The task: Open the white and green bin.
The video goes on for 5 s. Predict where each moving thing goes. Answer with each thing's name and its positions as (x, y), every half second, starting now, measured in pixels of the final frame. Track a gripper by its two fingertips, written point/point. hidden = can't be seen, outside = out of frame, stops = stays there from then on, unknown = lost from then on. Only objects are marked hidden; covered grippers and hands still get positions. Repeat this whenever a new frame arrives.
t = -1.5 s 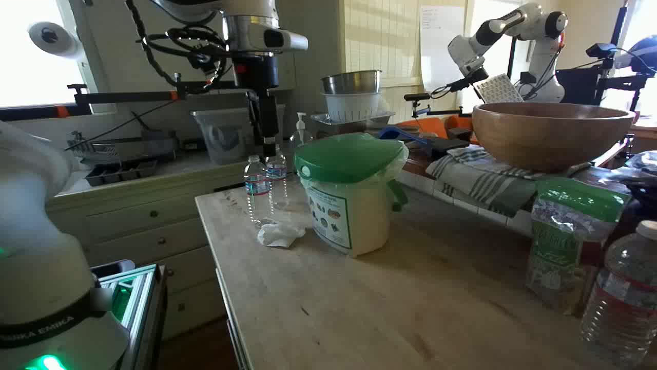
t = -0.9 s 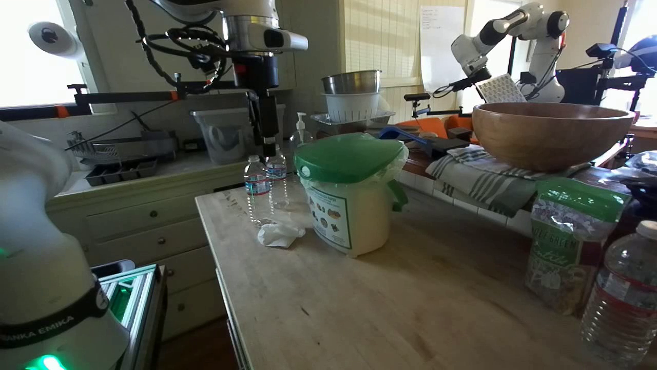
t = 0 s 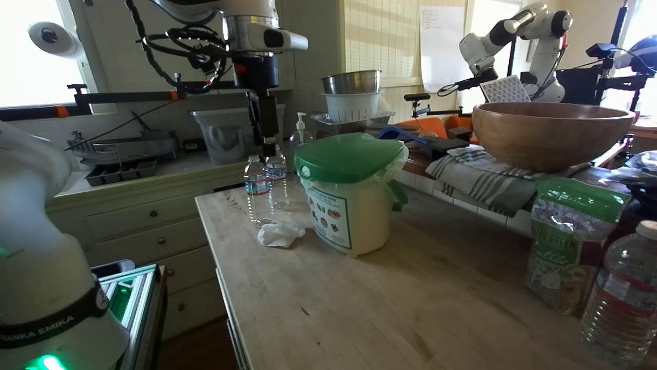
gripper: (270, 156)/(261, 146) (270, 156)/(261, 146) (270, 156)/(261, 146) (271, 156)/(261, 146) (284, 167)/(280, 150) (295, 173)/(295, 152) (302, 166)/(303, 143) (301, 171)/(306, 144) (300, 185)/(308, 156) (308, 189)/(312, 159) (316, 183)/(315, 153)

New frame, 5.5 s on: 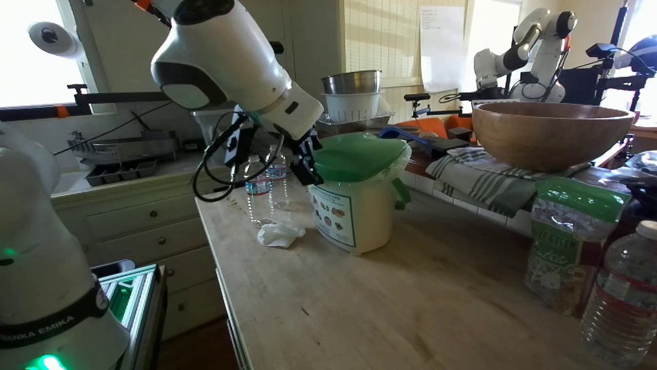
gripper: (319, 182)/(318, 150) (321, 182)/(319, 149) (319, 176)/(314, 144) (318, 174)/(314, 142) (315, 173)/(311, 141) (313, 174)/(310, 142) (309, 172)/(307, 141) (307, 172)/(306, 141) (306, 166)/(304, 136) (305, 157)/(301, 127) (294, 149)/(291, 119)

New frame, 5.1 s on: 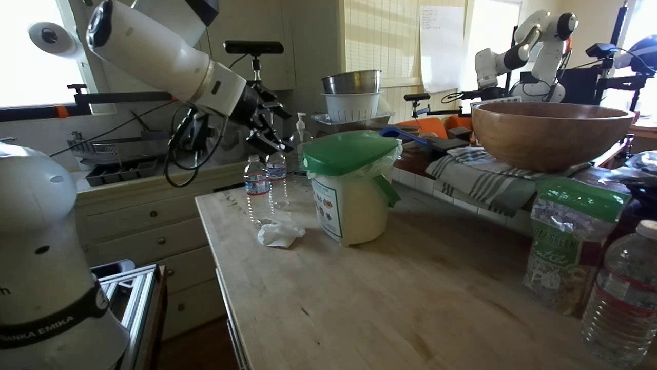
checkered calibration board: (497, 104) (497, 104) (499, 102) (500, 101) (501, 100) (503, 99) (505, 97) (507, 96) (511, 95) (514, 93) (517, 91)
gripper: (291, 148)/(288, 118) (286, 169)/(289, 135) (290, 175)/(293, 140) (288, 181)/(292, 146) (288, 180)/(291, 145) (291, 175)/(294, 140) (297, 173)/(298, 138) (300, 174)/(301, 139) (302, 172)/(302, 137) stops

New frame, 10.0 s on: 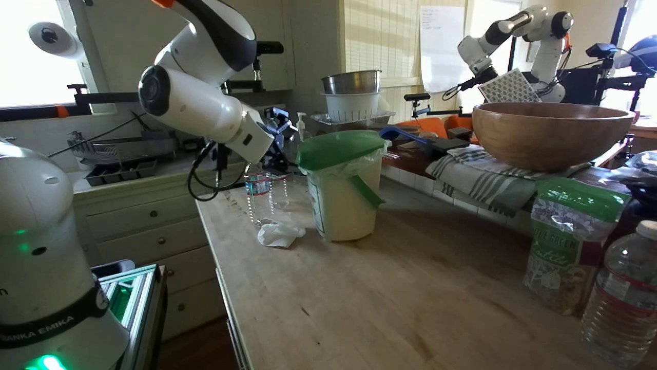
green bin lid: (341, 149) (341, 149) (340, 146) (340, 140) (341, 132) (344, 123) (347, 115) (352, 110) (356, 104) (361, 100) (366, 98)
checkered calibration board: (509, 91) (507, 92) (507, 93) (504, 95) (501, 96) (499, 97) (497, 98) (496, 99) stops
gripper: (294, 164)/(294, 132) (293, 163)/(293, 131) (292, 158)/(292, 125) (296, 147)/(295, 114) (301, 137)/(299, 102) (307, 122)/(303, 87) (318, 99)/(314, 62) (329, 93)/(325, 57) (337, 87)/(332, 51) (345, 82)/(339, 46) (357, 75)/(351, 39)

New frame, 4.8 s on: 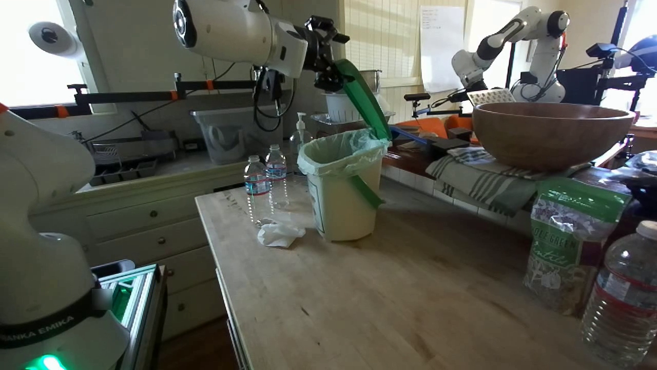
green bin lid: (363, 99) (370, 97) (375, 96) (377, 96) (377, 96) (373, 96) (367, 97) (362, 97) (359, 100) (362, 99) (367, 96)
gripper: (352, 79)/(346, 43) (362, 76)/(356, 40) (368, 81)/(363, 45) (373, 79)/(368, 42) (375, 80)/(370, 44) (363, 91)/(359, 57) (353, 94)/(349, 61) (349, 90)/(344, 57) (343, 92)/(338, 60) (342, 86)/(335, 55) (355, 75)/(347, 43)

